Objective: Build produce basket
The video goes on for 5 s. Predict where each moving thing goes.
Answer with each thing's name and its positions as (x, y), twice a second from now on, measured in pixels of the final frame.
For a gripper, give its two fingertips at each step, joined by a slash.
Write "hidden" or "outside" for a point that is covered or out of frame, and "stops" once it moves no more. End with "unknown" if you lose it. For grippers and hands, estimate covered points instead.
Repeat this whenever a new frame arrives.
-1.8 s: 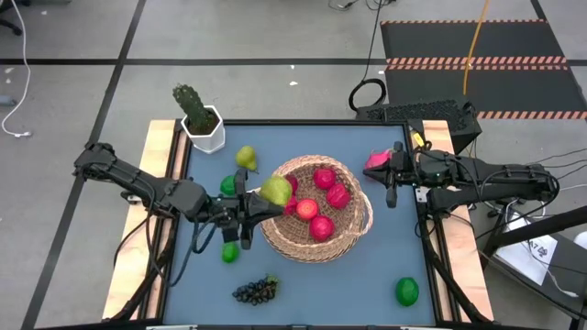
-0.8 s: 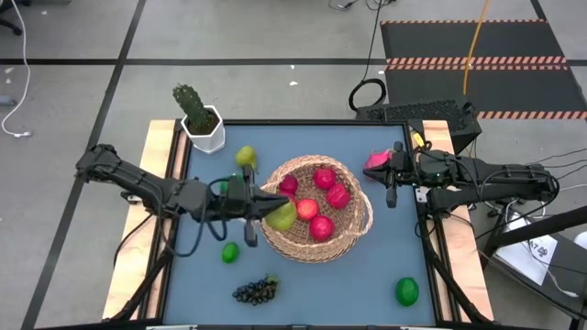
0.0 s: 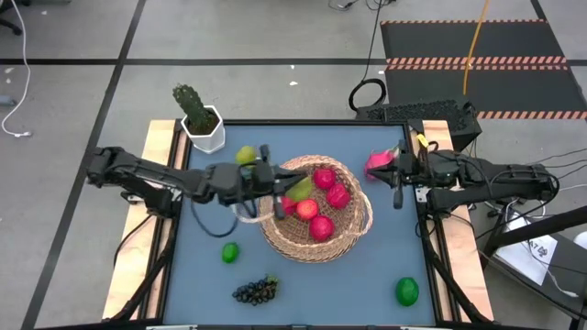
green pear: (297, 187) (310, 210) (308, 218) (306, 224) (309, 231) stops
red pomegranate: (321, 227) (321, 227) (321, 227) (324, 226) (332, 218) stops
robot's left gripper: (307, 174)/(307, 174) (324, 199)/(324, 199) (319, 208)/(319, 209) (316, 209)/(316, 211) (316, 210)/(317, 213) (320, 205)/(320, 208) (278, 160)/(278, 163) (245, 139)/(246, 141) (243, 143)/(244, 144) (246, 142)/(249, 151) (250, 145)/(248, 159)
robot's right gripper: (367, 171)/(367, 171) (370, 160)/(370, 160) (370, 159)/(370, 159) (370, 159)/(370, 159) (370, 159)/(370, 159) (370, 160)/(370, 160) (370, 154)/(370, 154) (372, 144)/(372, 144) (358, 134)/(358, 134) (351, 135)/(351, 135) (345, 155)/(345, 155)

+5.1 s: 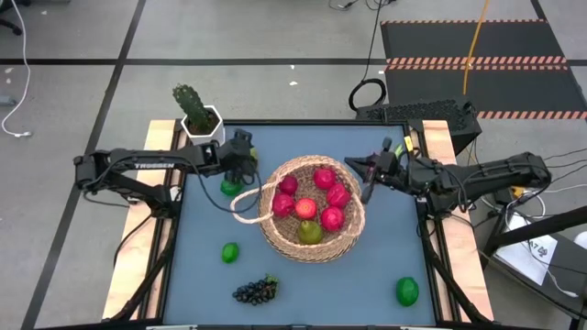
robot's left gripper: (253, 146)/(250, 158) (254, 156)/(245, 166) (257, 161)/(243, 173) (259, 160)/(245, 171) (257, 160)/(246, 169) (261, 160)/(248, 170) (255, 160)/(246, 169) (258, 161)/(248, 171) (255, 161)/(247, 171) stops

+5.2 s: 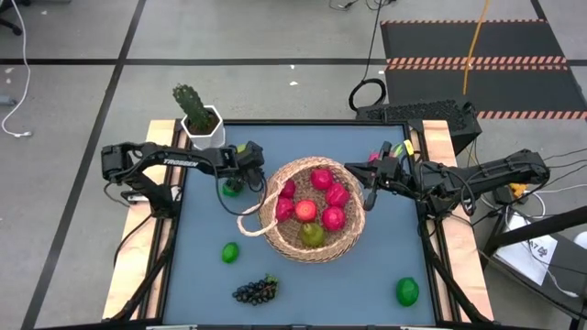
yellow-green pear: (242, 155) hidden hidden hidden hidden hidden hidden hidden (230, 156) stops
green lime: (232, 186) (233, 184) (228, 185) (222, 188) (220, 189) stops
robot's left gripper: (256, 162)/(251, 172) (257, 161)/(249, 174) (245, 163)/(238, 173) (249, 169)/(243, 180) (234, 160)/(230, 169) (232, 160)/(231, 168) (225, 160)/(232, 166) (216, 171)/(232, 177) (219, 166)/(237, 168) stops

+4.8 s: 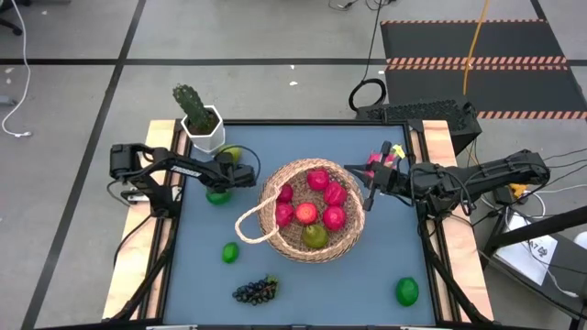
yellow-green pear: (230, 157) (231, 156) (236, 156) (244, 154) (242, 141) (249, 146) (255, 167) (258, 177) (260, 183) (261, 186) (261, 189)
robot's left gripper: (221, 166)/(237, 167) (223, 163)/(237, 164) (228, 162)/(238, 164) (238, 161)/(247, 164) (237, 146)/(247, 151) (246, 144)/(253, 153) (255, 168)/(260, 181) (256, 171)/(261, 185) stops

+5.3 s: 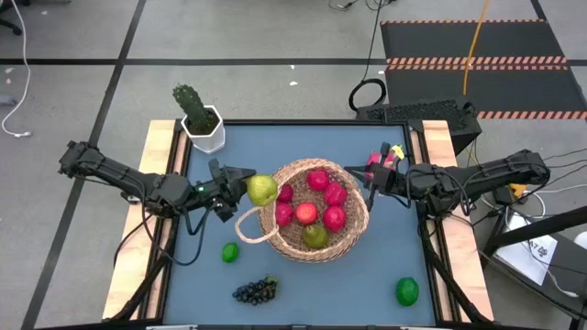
yellow-green pear: (261, 190) (260, 186) (258, 176) (254, 166) (253, 164) (253, 165) (253, 164) (256, 160) (282, 183) (308, 207) (320, 219)
robot's left gripper: (257, 173)/(259, 182) (256, 171)/(260, 183) (256, 170)/(261, 185) (257, 173)/(260, 183) (257, 173)/(260, 182) (257, 173)/(260, 183) (256, 169)/(260, 183) (257, 155)/(262, 170) (284, 161)/(289, 178) (307, 190)/(310, 207) (311, 203)/(312, 219)
robot's right gripper: (344, 168)/(344, 168) (344, 167)/(344, 167) (345, 162)/(345, 162) (345, 162)/(345, 162) (345, 163)/(345, 163) (345, 163)/(345, 163) (345, 165)/(345, 165) (348, 165)/(348, 165) (360, 163)/(360, 163) (367, 163)/(367, 163) (368, 163)/(368, 163)

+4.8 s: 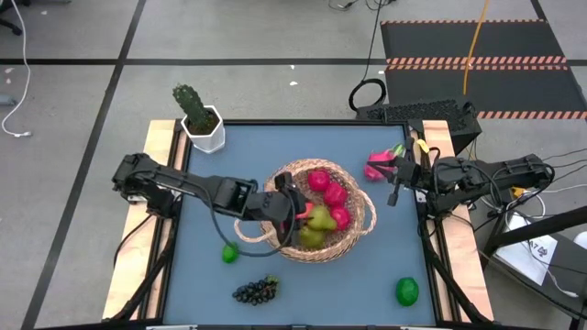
red-orange apple: (304, 209) (304, 210) hidden hidden hidden hidden hidden (300, 197) stops
robot's left gripper: (311, 201)/(313, 217) (299, 192)/(301, 208) (320, 218)/(320, 233) (317, 219)/(317, 232) (320, 199)/(322, 212) (311, 188)/(313, 205) (272, 179)/(278, 195) (262, 172)/(268, 186) (266, 175)/(271, 189) stops
robot's right gripper: (368, 163)/(368, 163) (368, 163)/(368, 163) (368, 163)/(368, 163) (368, 163)/(368, 163) (368, 164)/(368, 164) (368, 164)/(368, 164) (374, 152)/(374, 152) (386, 147)/(391, 139) (386, 152)/(391, 145) (389, 155)/(394, 149) (386, 167)/(394, 161)

